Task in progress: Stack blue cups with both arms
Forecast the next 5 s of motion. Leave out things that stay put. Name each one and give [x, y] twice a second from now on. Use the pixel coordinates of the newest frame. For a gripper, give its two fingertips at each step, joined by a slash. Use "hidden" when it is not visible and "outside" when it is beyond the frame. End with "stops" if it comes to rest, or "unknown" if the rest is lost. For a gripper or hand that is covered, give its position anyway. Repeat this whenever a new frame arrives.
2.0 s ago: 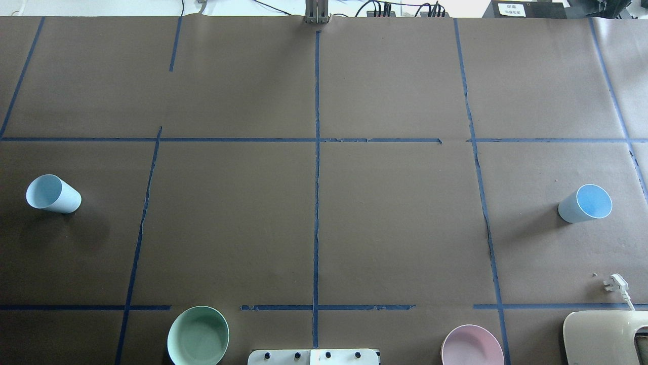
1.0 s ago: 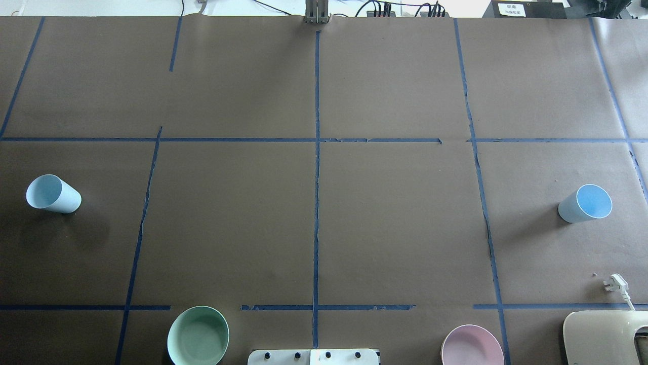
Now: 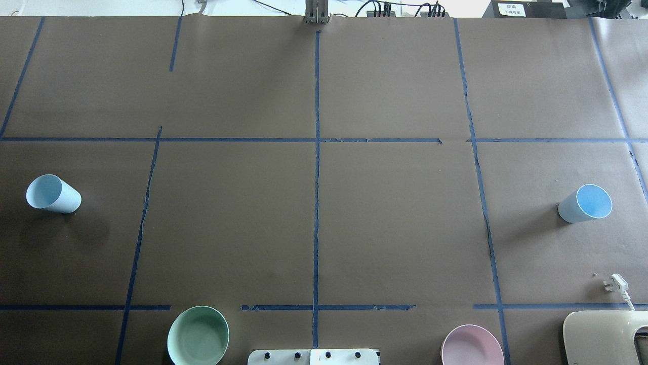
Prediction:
pale blue cup: [54, 194] [54, 194] [54, 194] [54, 194] [66, 191] [197, 161] [314, 174] [329, 180] [325, 180] stops
robot's left gripper: outside outside outside/[33, 184] [13, 197]/[49, 197] [50, 191]/[56, 191] [188, 169]/[189, 169] [303, 179]/[305, 178] [313, 183]/[314, 183] [308, 183]/[309, 183] [300, 183]/[314, 184] [287, 164]/[326, 165]

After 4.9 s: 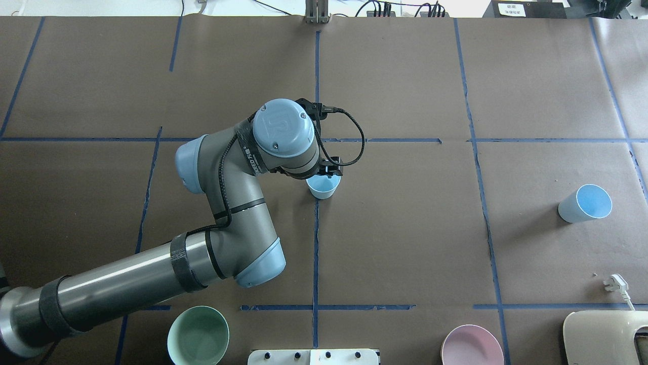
blue cup: [585, 204] [585, 204] [585, 204] [585, 204] [575, 201] [532, 178] [427, 153] [348, 148] [328, 153] [324, 160] [322, 166]
robot's left gripper: [291, 172]/[326, 174] [248, 131]/[292, 131] [204, 115]/[250, 114] [202, 115]/[248, 113] [201, 115]/[247, 113] [188, 108]/[233, 107] [138, 104]/[183, 107] [113, 100]/[158, 105] stops
robot's right gripper: outside [638, 177]/outside [604, 191]/[639, 189] [581, 203]/[615, 201] [580, 206]/[595, 205] [552, 184]/[553, 184] [437, 155]/[438, 155] [356, 152]/[358, 152] [336, 158]/[338, 159] [336, 167]/[337, 167] [337, 170]/[339, 170]

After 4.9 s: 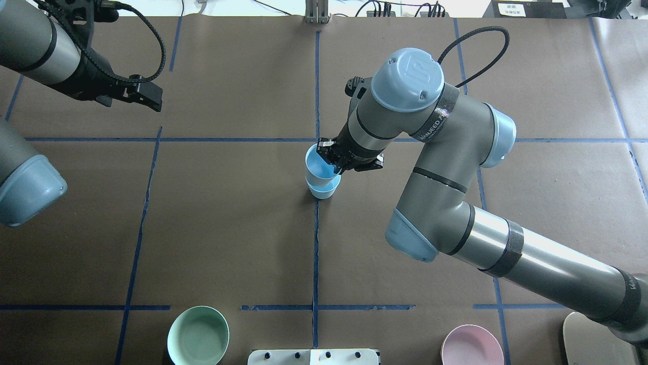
robot's left gripper: [112, 102]/[158, 106] [112, 101]/[158, 106] [110, 102]/[156, 107] [72, 112]/[118, 118] outside/[16, 110] outside outside outside outside outside outside
robot's right gripper: [337, 170]/[338, 170] [340, 171]/[342, 171] [333, 162]/[361, 169] [408, 157]/[449, 165] [539, 145]/[580, 144] outside outside outside outside stops

